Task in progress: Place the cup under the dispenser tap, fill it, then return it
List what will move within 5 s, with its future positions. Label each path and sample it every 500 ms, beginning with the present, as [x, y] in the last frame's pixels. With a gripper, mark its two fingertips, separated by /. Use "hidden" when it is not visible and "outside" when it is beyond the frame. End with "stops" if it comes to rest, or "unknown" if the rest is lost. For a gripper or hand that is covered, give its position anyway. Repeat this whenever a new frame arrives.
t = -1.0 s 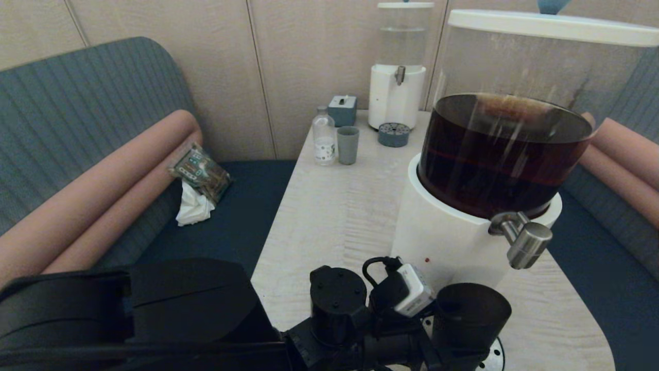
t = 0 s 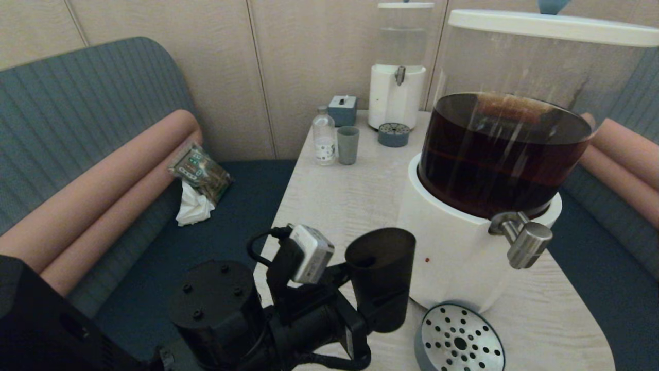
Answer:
dark translucent cup: [381, 279] [323, 225] [309, 225] stops
robot's left gripper: [373, 258]/[403, 283] [316, 213]/[339, 221] [302, 215]/[322, 220] [299, 217]/[318, 222] [297, 218]/[321, 225] [293, 223]/[325, 232] [282, 235]/[320, 247] [251, 240]/[296, 258] [204, 231]/[241, 247] [137, 198]/[139, 198] [1, 211]/[3, 212]

